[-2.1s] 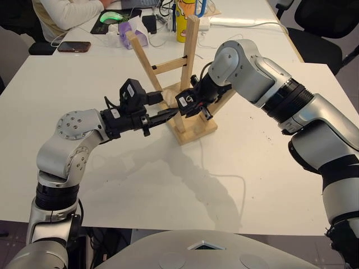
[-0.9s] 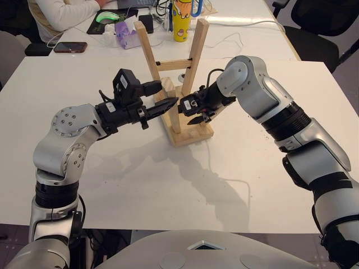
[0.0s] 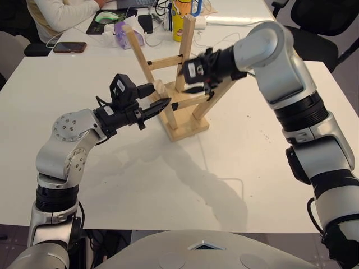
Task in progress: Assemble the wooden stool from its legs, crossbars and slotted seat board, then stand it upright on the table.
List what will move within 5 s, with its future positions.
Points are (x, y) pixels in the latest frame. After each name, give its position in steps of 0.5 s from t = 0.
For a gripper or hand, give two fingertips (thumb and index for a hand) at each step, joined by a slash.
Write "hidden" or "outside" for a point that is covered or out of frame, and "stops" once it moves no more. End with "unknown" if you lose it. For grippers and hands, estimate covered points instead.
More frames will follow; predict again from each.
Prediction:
wooden stool: (178, 87) (174, 86) (173, 86) (172, 87) (171, 87) (171, 87) (170, 87) (169, 86) (166, 83) (159, 80) (156, 79)
left gripper: (160, 86)/(171, 99) (157, 85)/(168, 98) (158, 87)/(169, 99) (159, 88)/(170, 100) (159, 89)/(170, 100) (157, 90)/(167, 101) (153, 90)/(164, 102) (147, 87)/(158, 100) (142, 83)/(153, 97) (139, 83)/(150, 98) (116, 102)/(129, 114)
right gripper: (182, 92)/(178, 75) (203, 0)/(199, 0) (191, 36)/(189, 35) (179, 72)/(180, 70) (173, 97)/(176, 94) (190, 75)/(194, 72) (213, 55)/(218, 53) (248, 47)/(252, 45) (239, 48)/(246, 47) (213, 66)/(224, 64) (229, 65)/(243, 63)

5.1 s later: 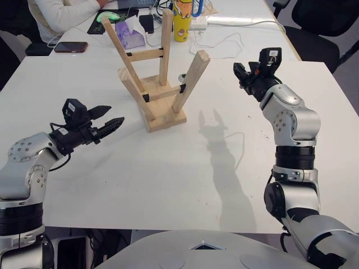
wooden stool: (155, 79) (155, 79) (153, 81) (151, 81) (151, 81) (157, 75) (151, 76) (148, 72) (149, 72) stops
left gripper: (111, 107)/(125, 118) (111, 100)/(125, 110) (107, 93)/(123, 98) (99, 91)/(116, 95) (100, 94)/(104, 93) (130, 96)/(135, 96) (114, 104)/(119, 103) outside outside (94, 27)/(100, 25) (105, 5)/(112, 5)
right gripper: (234, 63)/(249, 62) (211, 66)/(225, 62) (190, 76)/(204, 71) (212, 77)/(226, 75) (230, 79)/(234, 78) (191, 78)/(195, 77) (214, 90)/(218, 89) outside outside (182, 30)/(187, 28) (183, 5)/(189, 5)

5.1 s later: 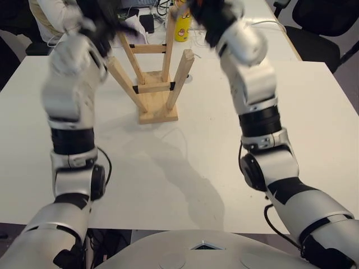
wooden stool: (151, 73) (149, 73) (148, 73) (143, 75) (138, 78) (138, 78) (138, 78) (138, 84) (136, 86) (135, 88) (128, 96)
left gripper: (107, 1)/(114, 1) (101, 10)/(108, 8) (86, 18)/(93, 16) (74, 48)/(80, 47) (59, 60)/(65, 57) (40, 67)/(46, 65) (65, 81)/(70, 80) (63, 93)/(68, 92) (71, 96)/(75, 95) (74, 93)/(79, 92) (74, 92)/(79, 90)
right gripper: (183, 0)/(189, 0) (197, 34)/(202, 32) (215, 32)/(219, 28) (185, 61)/(190, 51) (156, 73)/(162, 57) (166, 54)/(174, 38) (144, 68)/(153, 53) outside (220, 28)/(233, 24) (181, 70)/(187, 56) (169, 84)/(169, 68)

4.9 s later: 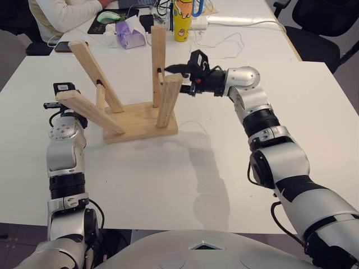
wooden stool: (127, 95) (131, 99) (133, 100) (138, 100) (138, 100) (138, 100) (142, 100) (149, 99) (176, 94) (177, 93) (177, 89)
left gripper: (73, 91)/(78, 90) (77, 92)/(83, 91) (80, 92)/(86, 91) (82, 89)/(87, 88) (84, 90)/(89, 89) (82, 92)/(88, 91) (93, 104)/(98, 103) (111, 123)/(116, 123) (136, 127)/(139, 127) (134, 129)/(137, 128) (138, 128)/(141, 127)
right gripper: (167, 86)/(164, 69) (179, 77)/(186, 67) (156, 31)/(164, 17) (161, 96)/(163, 86) (165, 27)/(172, 17) (181, 38)/(187, 29) (189, 70)/(194, 63) (193, 116)/(196, 112) (212, 130)/(215, 127) (213, 129)/(217, 127) (220, 120)/(223, 118)
human right hand: (109, 1)/(114, 0) (108, 1)/(113, 0) (108, 1)/(113, 0) (101, 1)/(105, 0) (111, 11)/(117, 16) (111, 12)/(117, 17) (112, 12)/(118, 17) (113, 12)/(119, 17) (111, 11)/(117, 16) stops

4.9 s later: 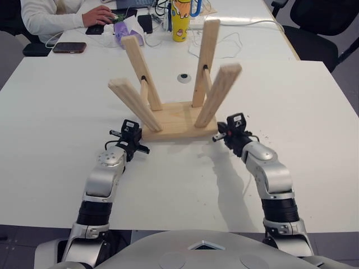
wooden stool: (177, 89) (180, 89) (183, 89) (184, 91) (184, 93) (183, 95) (184, 97) (183, 86) (182, 69) (186, 70) (185, 70)
left gripper: (139, 129)/(142, 129) (136, 121)/(139, 120) (133, 112)/(137, 111) (131, 109)/(135, 108) (131, 115)/(135, 114) (132, 121)/(136, 121) (136, 127)/(140, 127) (141, 119)/(145, 120) (134, 85)/(139, 86) (126, 71)/(131, 72) (122, 108)/(126, 107)
right gripper: (217, 124)/(220, 122) (233, 105)/(236, 103) (249, 85)/(253, 84) (254, 81)/(258, 79) (241, 98)/(245, 96) (229, 115)/(232, 113) (220, 128)/(223, 126) (223, 113)/(227, 110) (237, 64)/(241, 62) (246, 55)/(250, 53) (242, 103)/(246, 101)

